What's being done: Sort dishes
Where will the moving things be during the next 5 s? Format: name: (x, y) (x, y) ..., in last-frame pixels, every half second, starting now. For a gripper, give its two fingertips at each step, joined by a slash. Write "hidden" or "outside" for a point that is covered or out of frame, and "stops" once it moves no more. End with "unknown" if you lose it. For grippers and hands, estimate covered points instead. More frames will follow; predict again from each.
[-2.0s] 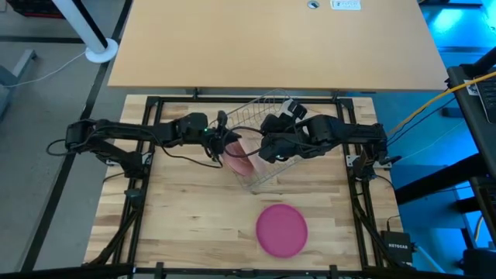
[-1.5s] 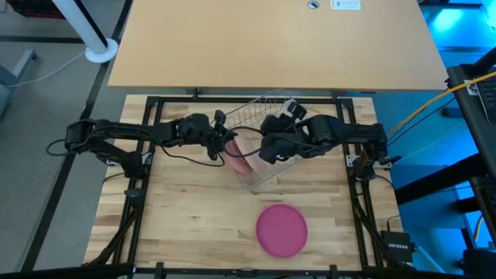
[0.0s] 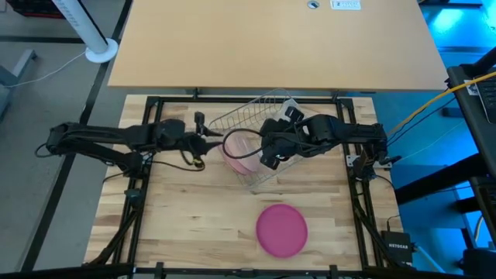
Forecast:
robot's left gripper: (223, 136)/(223, 142) (218, 178)/(215, 185) (216, 209)/(213, 215) (230, 233)/(226, 239) stops
robot's right gripper: (266, 137)/(270, 130) (266, 186)/(268, 178) (275, 222)/(277, 214) (272, 256)/(273, 248) (275, 267)/(277, 259) (275, 265)/(277, 258) (274, 266)/(276, 258) (274, 258)/(277, 251) (274, 257)/(277, 250) (274, 257)/(274, 256) (273, 257)/(273, 257)

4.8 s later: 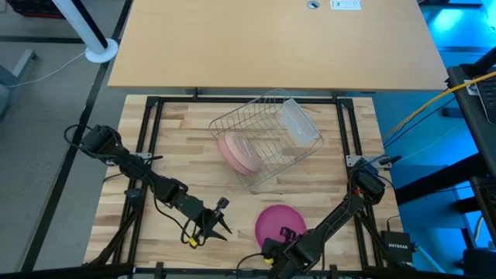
magenta plate: (281, 230) (275, 226) (268, 225) (263, 225) (260, 225) (254, 226) (248, 227) (246, 229) (248, 229) (252, 225) (256, 199)
peach plate: hidden hidden hidden hidden hidden (260, 225) (253, 224) (248, 223) stops
robot's left gripper: (231, 234)/(227, 239) (232, 234)/(228, 240) (231, 234)/(227, 239) (238, 234)/(234, 239) (240, 232)/(237, 237) (234, 235)/(229, 240) (229, 238)/(228, 239) (230, 241)/(230, 241) (230, 243)/(230, 243) (232, 241)/(232, 241) (246, 227)/(246, 227)
robot's right gripper: (273, 257)/(273, 257) (268, 260)/(268, 260) (257, 251)/(257, 251) (254, 249)/(254, 249) (250, 252)/(250, 252) (245, 253)/(245, 253) (242, 253)/(242, 253) (242, 257)/(243, 253) (240, 265)/(241, 259) (251, 243)/(252, 235) (282, 180)/(284, 172)

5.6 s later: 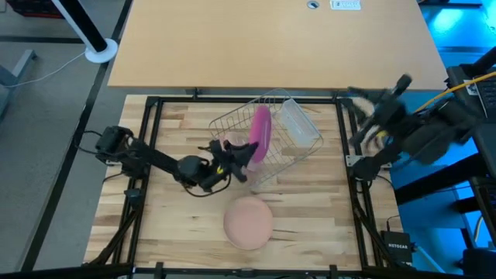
magenta plate: (260, 134) (250, 138) (248, 133) (253, 133) (256, 134) stops
robot's left gripper: (257, 144)/(257, 144) (248, 136)/(248, 136) (245, 127)/(245, 127) (254, 127)/(254, 127) (257, 127)/(257, 127) (257, 127)/(257, 127) (257, 127)/(257, 127) (257, 127)/(257, 127) (260, 129)/(260, 129) stops
robot's right gripper: (340, 97)/(346, 89) (356, 89)/(360, 82) (348, 98)/(353, 91) (345, 104)/(350, 97) (344, 105)/(349, 98) (344, 105)/(349, 98) (343, 107)/(348, 100) (343, 108)/(347, 101) (343, 107)/(348, 100) (337, 123)/(340, 116) (321, 131)/(326, 126)

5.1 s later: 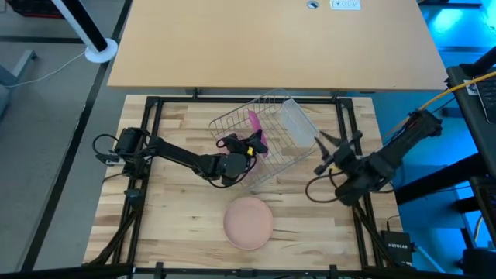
magenta plate: (258, 134) (258, 135) (258, 134) (259, 136) (259, 138) (261, 142) (261, 143) (262, 145) (261, 146) (257, 145) (253, 145)
robot's left gripper: (260, 130)/(261, 130) (262, 132)/(262, 132) (262, 133)/(262, 133) (262, 135)/(262, 135) (262, 135)/(262, 135) (264, 138)/(265, 138) (265, 142)/(267, 141) (264, 140)/(266, 139) (259, 140)/(262, 139) (256, 137)/(259, 137) (252, 142)/(254, 142)
robot's right gripper: (316, 136)/(321, 132) (292, 153)/(297, 149) (276, 154)/(280, 150) (291, 138)/(297, 134) (293, 136)/(298, 132) (292, 138)/(297, 134) (291, 139)/(295, 135) stops

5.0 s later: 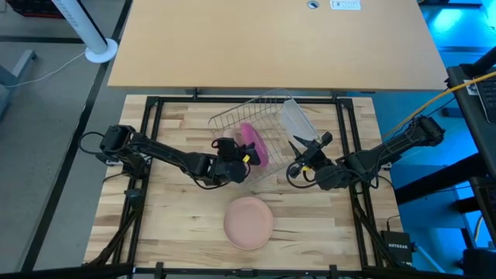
magenta plate: (253, 145) (253, 144) (248, 137) stops
pale pink plate: (239, 149) (239, 146) (233, 140) stops
pink plate: (232, 150) (232, 148) (226, 142) stops
robot's left gripper: (252, 142)/(254, 142) (251, 144)/(254, 145) (247, 137)/(250, 137) (244, 138)/(247, 138) (245, 142)/(248, 143) (245, 148)/(251, 150) (237, 147)/(243, 148) (230, 169)/(234, 174) (228, 204)/(230, 211) (234, 233)/(234, 241) (234, 233)/(235, 241)
robot's right gripper: (289, 141)/(294, 137) (289, 142)/(294, 137) (287, 145)/(291, 140) (284, 150)/(286, 144) (280, 164)/(281, 158) (279, 165)/(280, 159) (279, 164)/(280, 158) (275, 168)/(275, 162) (277, 199)/(276, 192) (273, 215)/(272, 208) (277, 234)/(275, 228)

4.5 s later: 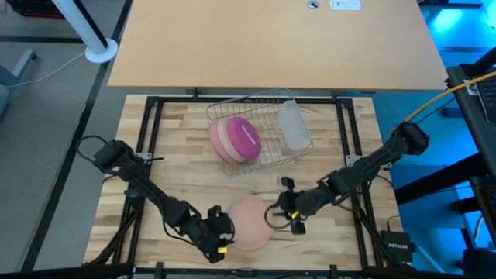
peach plate: (248, 222) (250, 222) (250, 222) (250, 222) (250, 222) (246, 219) (244, 210) (248, 204) (245, 200) (242, 196) (234, 188)
robot's left gripper: (234, 233)/(234, 241) (234, 233)/(235, 241) (239, 231)/(240, 239) (236, 238)/(233, 246) (230, 237)/(227, 244) (230, 236)/(228, 240) (239, 229)/(239, 230) (254, 223)/(254, 223) (255, 218)/(255, 218) (249, 223)/(249, 223) (246, 212)/(246, 212)
robot's right gripper: (273, 215)/(272, 208) (277, 234)/(275, 228) (276, 232)/(274, 226) (276, 232)/(274, 226) (276, 232)/(273, 226) (273, 234)/(270, 229) (266, 226)/(265, 219) (259, 224)/(261, 217) (268, 222)/(272, 217) (259, 209)/(263, 206) (251, 199)/(255, 197)

